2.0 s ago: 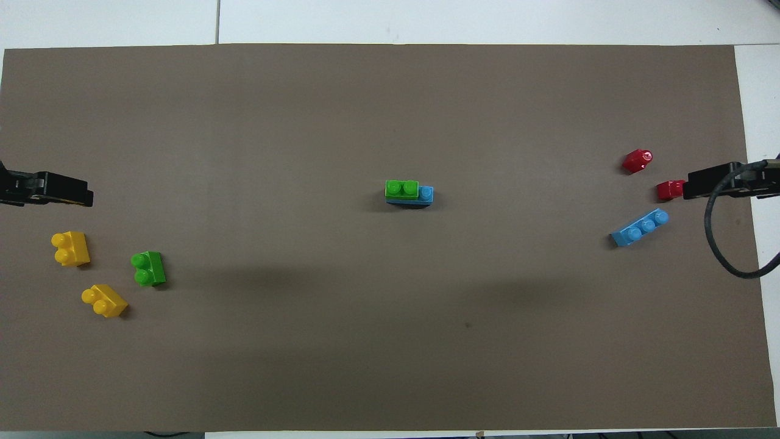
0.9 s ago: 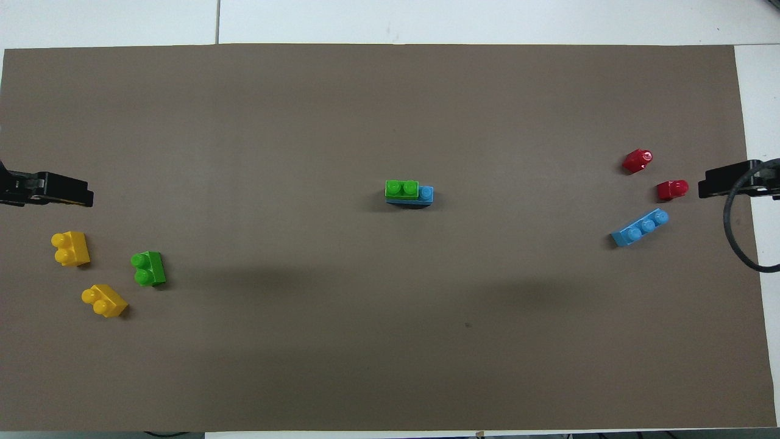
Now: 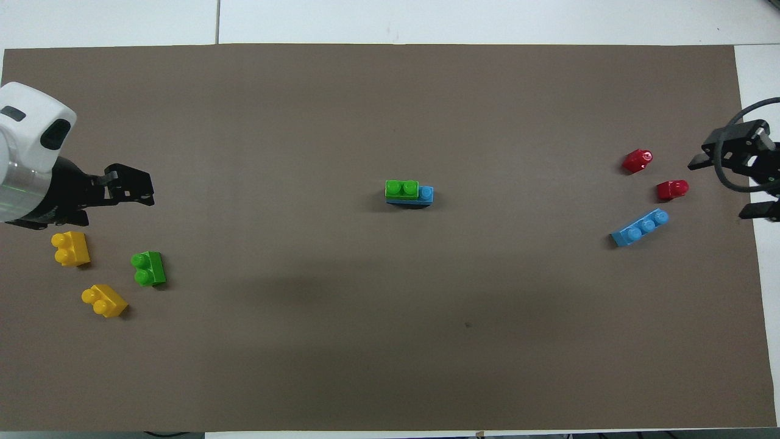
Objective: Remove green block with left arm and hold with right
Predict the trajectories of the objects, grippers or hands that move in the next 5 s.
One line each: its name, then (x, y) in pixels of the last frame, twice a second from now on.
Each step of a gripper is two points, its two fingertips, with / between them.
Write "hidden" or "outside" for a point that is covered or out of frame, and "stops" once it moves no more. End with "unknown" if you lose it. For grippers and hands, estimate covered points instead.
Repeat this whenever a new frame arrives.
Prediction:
robot's left gripper: (146, 197)/(84, 217) (210, 193)/(163, 233) (247, 192)/(217, 246) (297, 209)/(285, 267) (356, 206)/(356, 258) (373, 187)/(378, 236) (383, 170)/(390, 215) (385, 159)/(394, 204) (387, 161)/(395, 205) (389, 167)/(397, 211) (390, 171)/(398, 214)
robot's right gripper: (744, 209)/(696, 164) (668, 240)/(645, 179) (597, 231)/(582, 175) (550, 212)/(540, 160) (506, 203)/(500, 153) (471, 203)/(467, 155) (463, 206)/(461, 160) (443, 205)/(443, 161) (424, 208)/(425, 165) (427, 205)/(428, 163) (423, 203)/(424, 168)

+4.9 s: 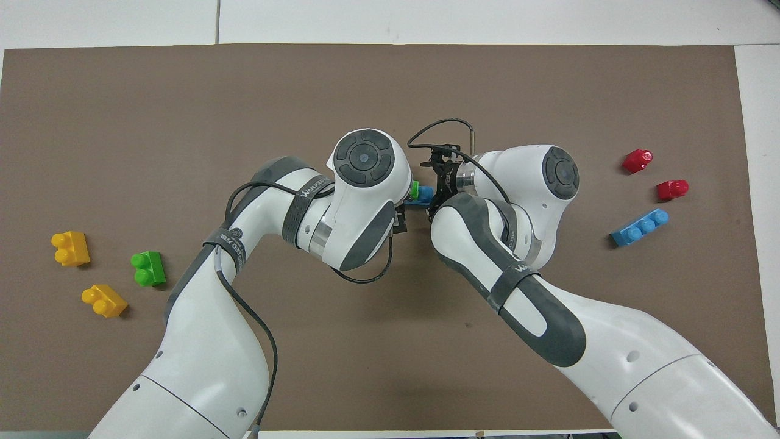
green block: (402, 189) (403, 185) (400, 187) (399, 186) (398, 184) (380, 176) (325, 173) (288, 184) (244, 191) (201, 194) (174, 198)
long blue block: (409, 196) (409, 190) (406, 189) (406, 189) (406, 188) (405, 188) (425, 184) (504, 171) (556, 176) (581, 183) (591, 187)
robot's left gripper: (391, 171)/(398, 214) (390, 171)/(398, 214) (390, 171)/(398, 214) (390, 175)/(396, 203) (390, 176)/(393, 193) (370, 166)/(375, 183) (316, 163)/(321, 182) (278, 174)/(278, 192) (235, 182)/(232, 199) (192, 182)/(187, 198) (170, 185)/(162, 201)
robot's right gripper: (423, 204)/(424, 166) (422, 197)/(422, 175) (418, 194)/(418, 178) (417, 194)/(418, 178) (417, 194)/(418, 178) (417, 193)/(417, 178) (425, 191)/(425, 176) (524, 172)/(521, 156) (576, 181)/(572, 165) (597, 187)/(593, 172) (603, 189)/(599, 175)

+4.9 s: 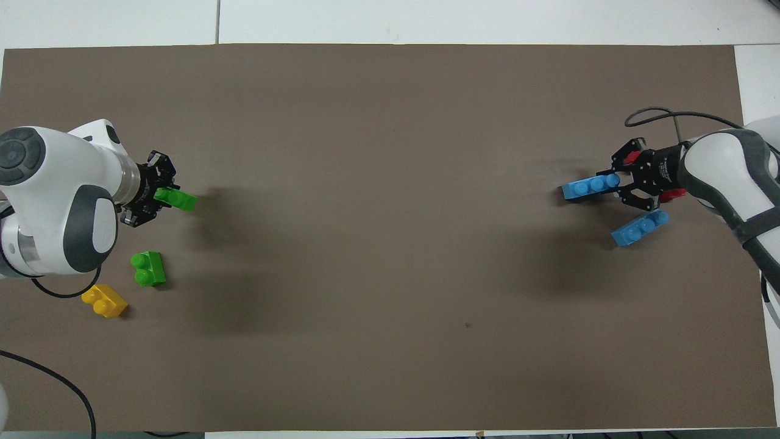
green block: (175, 199) (166, 196) (162, 191) stops
robot's left gripper: (172, 185)/(166, 201) (162, 182)/(155, 196) (159, 178)/(151, 192) (158, 177)/(151, 191) (163, 168)/(146, 199) (152, 149)/(130, 188) (138, 152)/(98, 182) (116, 160)/(59, 174) (100, 185)/(35, 191) (90, 203)/(21, 205) (88, 206)/(19, 208)
robot's right gripper: (603, 189)/(599, 174) (605, 193)/(602, 178) (605, 193)/(602, 178) (611, 201)/(603, 168) (615, 194)/(606, 159) (650, 189)/(631, 146) (699, 166)/(653, 140) (724, 152)/(667, 141) (727, 151)/(669, 143) (739, 151)/(678, 147) (743, 161)/(680, 159)

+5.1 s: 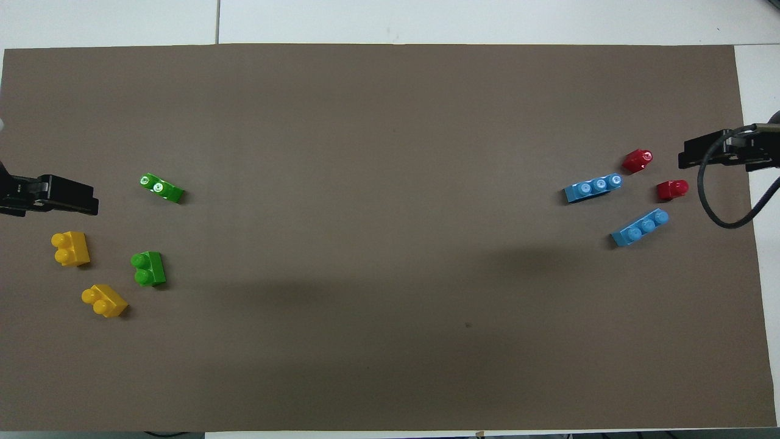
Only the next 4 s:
robot's right gripper: (747, 162)/(684, 160) (764, 162)/(697, 160) (759, 156)/(692, 155) (769, 159)/(700, 158) (762, 161)/(693, 161) (778, 165)/(707, 163) stops

